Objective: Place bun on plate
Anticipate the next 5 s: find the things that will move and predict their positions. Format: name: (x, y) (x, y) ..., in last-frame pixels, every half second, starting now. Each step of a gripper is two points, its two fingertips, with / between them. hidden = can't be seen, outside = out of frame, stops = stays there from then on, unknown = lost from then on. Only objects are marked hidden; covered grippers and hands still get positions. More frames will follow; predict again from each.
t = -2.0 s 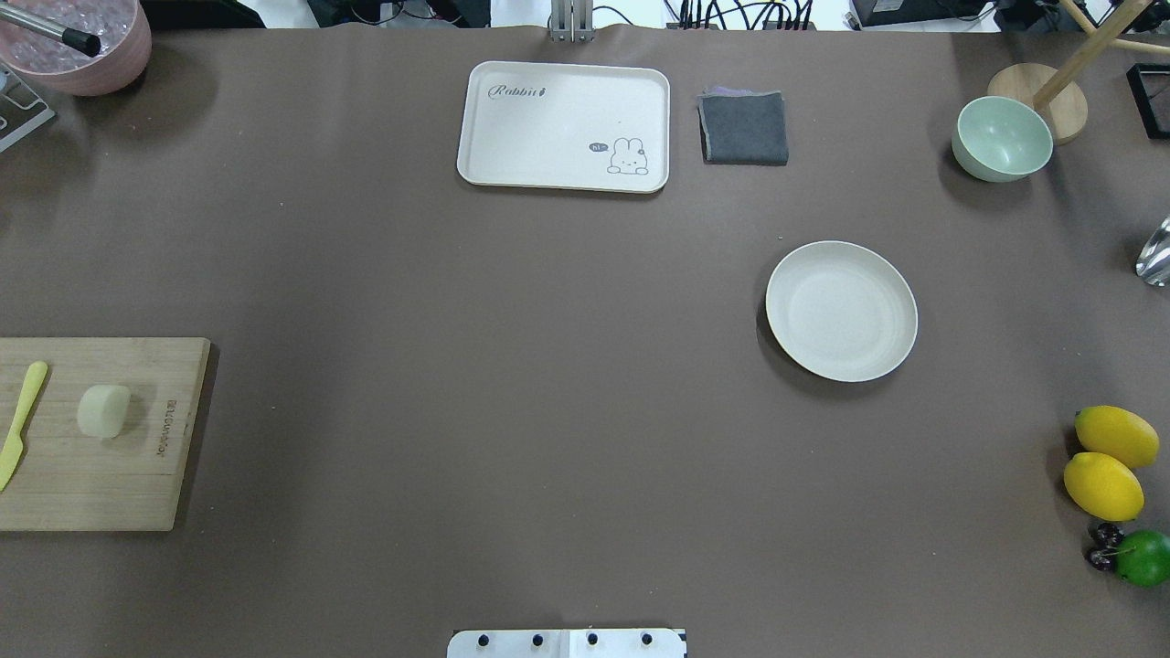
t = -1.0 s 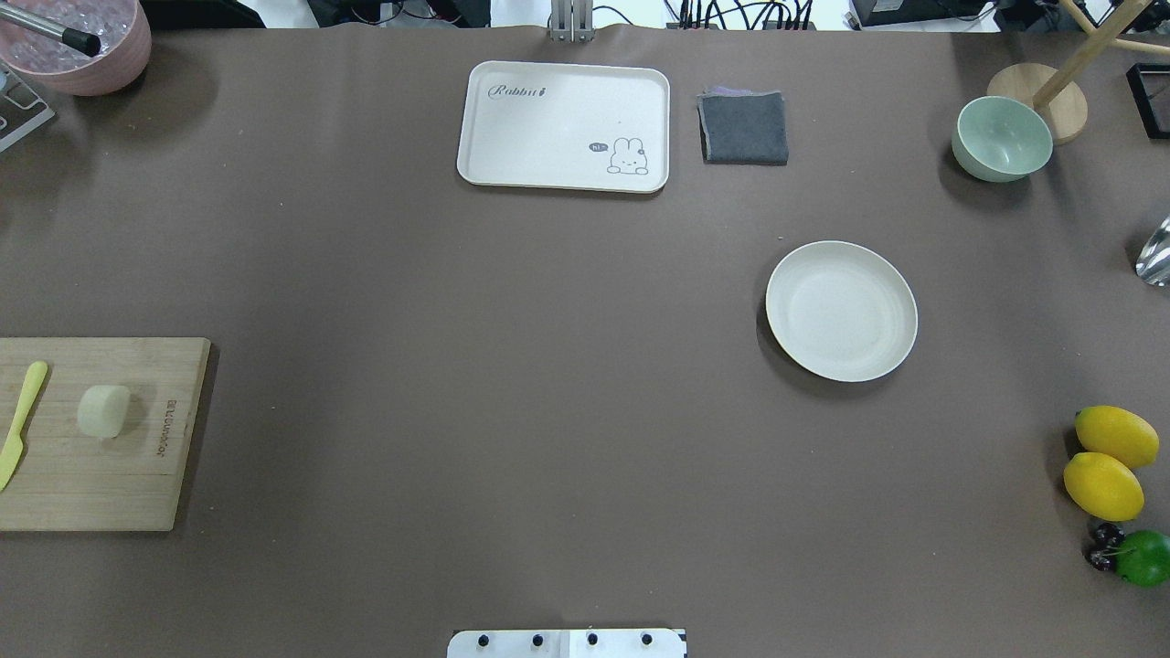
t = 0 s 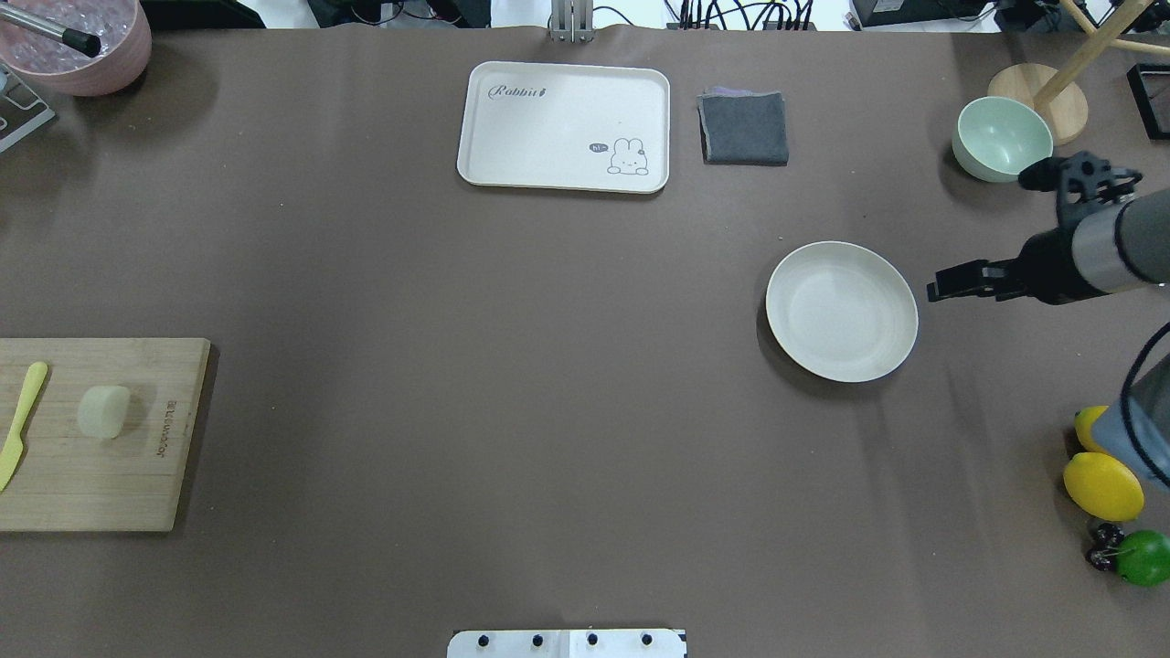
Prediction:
round white plate: (841, 311) (841, 311) (825, 322) (758, 331) (619, 356) (516, 402) (509, 402) stops
robot's left gripper: outside outside outside outside outside outside outside outside/(9, 285) (50, 360)/(116, 369) (81, 397)/(140, 409) (109, 405)/(129, 410)
robot's right gripper: (937, 292)/(1001, 291) (884, 319)/(933, 322) (893, 330)/(906, 332) (831, 330)/(835, 331) (682, 360)/(686, 361) (576, 407)/(591, 412) (604, 336)/(663, 351) (822, 233)/(899, 238) (1052, 222)/(1128, 211) (1097, 232)/outside (1100, 232)/outside

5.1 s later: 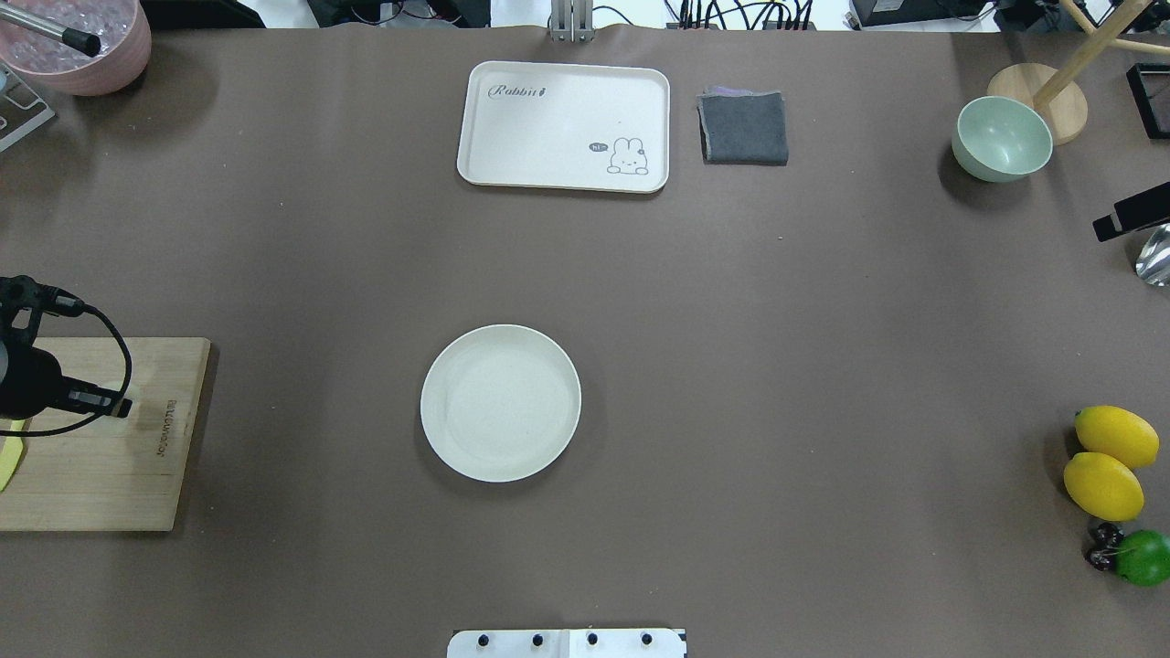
pale steamed bun: (108, 408) (182, 364) (368, 346) (463, 382) (507, 395) stops
robot's left gripper: (114, 404)/(129, 407) (182, 358)/(191, 359) (369, 346)/(380, 344) (485, 387)/(497, 385) (477, 398)/(527, 388) (454, 381)/(519, 367) (309, 270)/(385, 258) (11, 150)/(106, 167) outside outside outside
robot's right gripper: (1101, 231)/outside (1113, 236)/outside (1138, 239)/outside (1163, 242)/outside outside outside outside outside outside outside outside

